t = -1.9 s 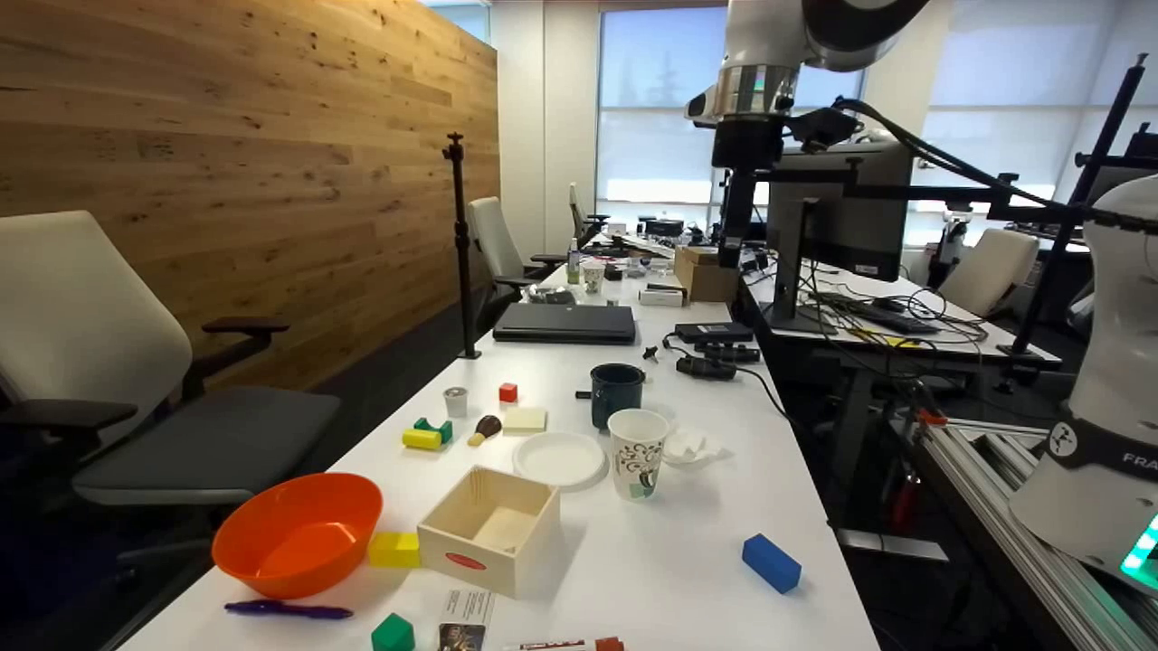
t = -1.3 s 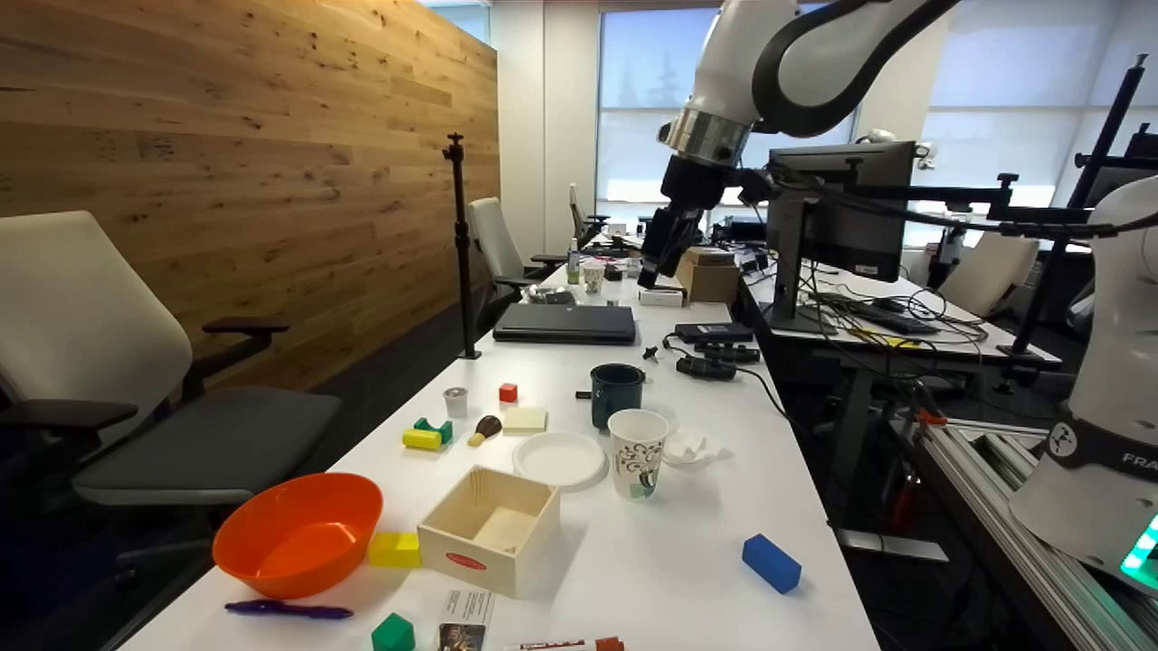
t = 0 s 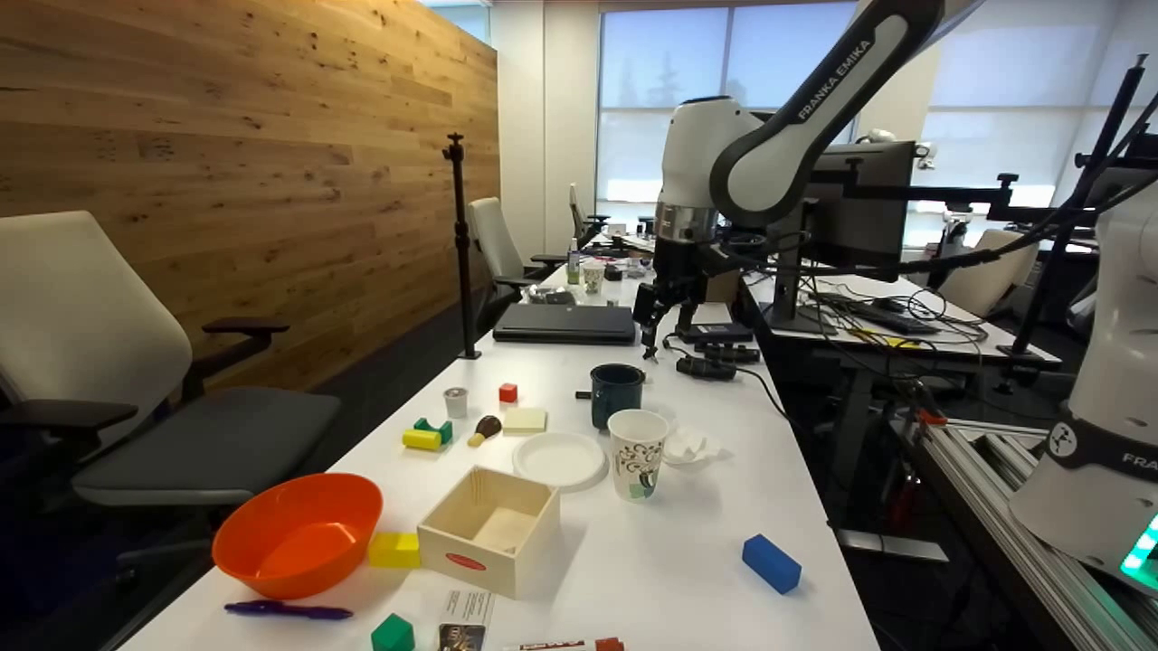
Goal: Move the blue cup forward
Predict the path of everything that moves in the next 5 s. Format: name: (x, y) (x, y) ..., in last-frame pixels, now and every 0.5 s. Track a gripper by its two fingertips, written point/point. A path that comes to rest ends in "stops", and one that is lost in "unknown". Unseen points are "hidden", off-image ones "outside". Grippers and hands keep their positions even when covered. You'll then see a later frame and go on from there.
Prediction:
dark blue mug: (617, 396) (617, 396) (617, 396) (617, 397) (617, 397) (613, 398) (603, 396) (597, 385) (590, 373) (585, 371) (565, 373)
gripper: (680, 330)/(647, 345) (647, 362)/(611, 375) (620, 363)/(584, 375) (610, 374)/(571, 382) (603, 384)/(581, 388) (594, 392)/(588, 393) (588, 392)/(582, 394) (578, 361)/(574, 364) (576, 358)/(572, 361) (576, 367)/(573, 371) (561, 373)/(560, 377)

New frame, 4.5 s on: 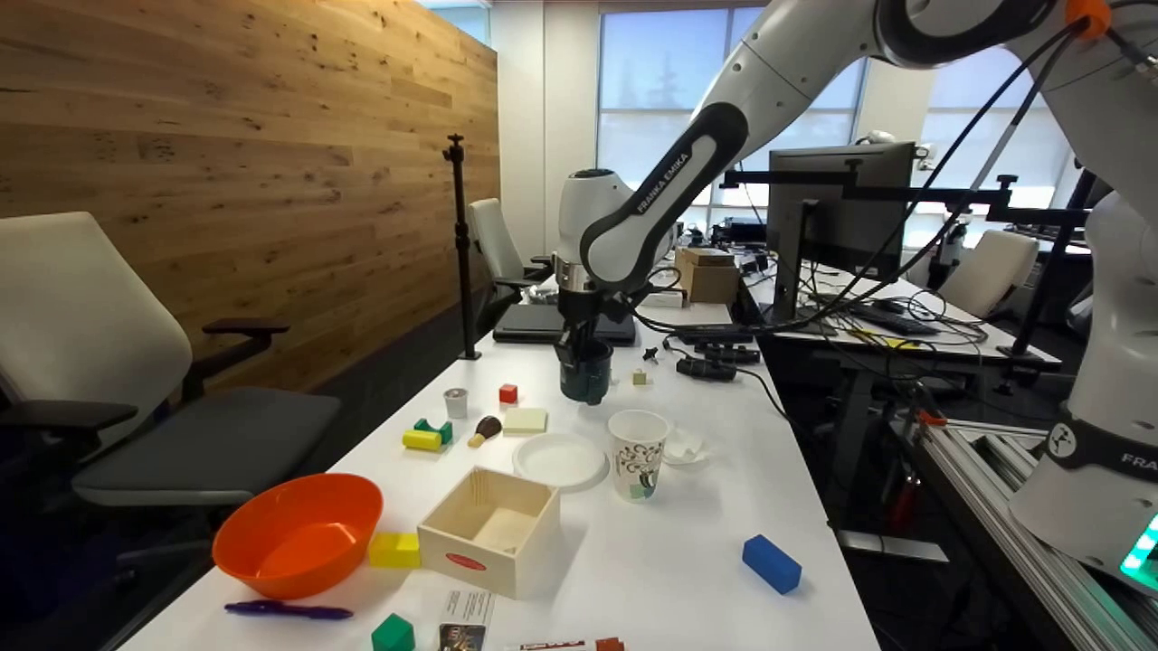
dark blue mug: (584, 373) (564, 372) (559, 367) (550, 364) (550, 375) (547, 379) (545, 372) (545, 373) stops
gripper: (575, 370)/(572, 373) (560, 372)/(560, 376) (562, 366)/(564, 370) (557, 363)/(560, 366) (558, 373)/(562, 376) (557, 377)/(562, 380) (556, 369)/(561, 370) (561, 372)/(566, 373) (555, 371)/(560, 372) (542, 362)/(556, 366) (517, 315)/(544, 331)

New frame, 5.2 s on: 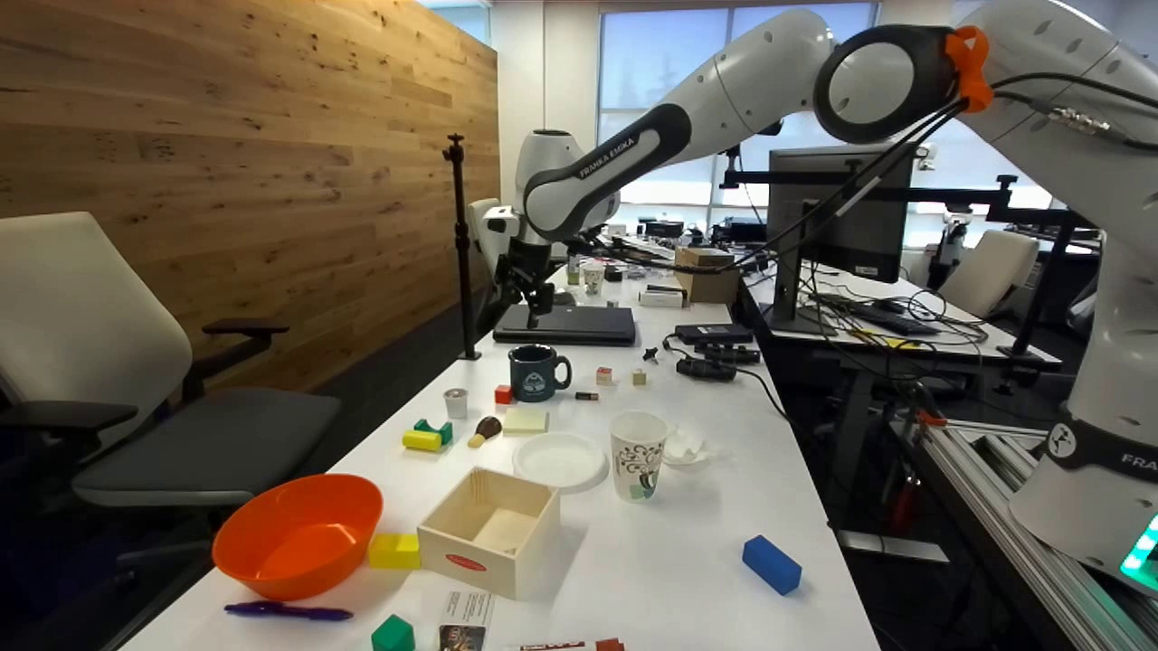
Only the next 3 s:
gripper: (507, 304)/(532, 326) (509, 293)/(518, 324) (560, 257)/(557, 292) (611, 250)/(609, 277) (607, 255)/(599, 263) (562, 281)/(552, 286) (561, 281)/(551, 286)

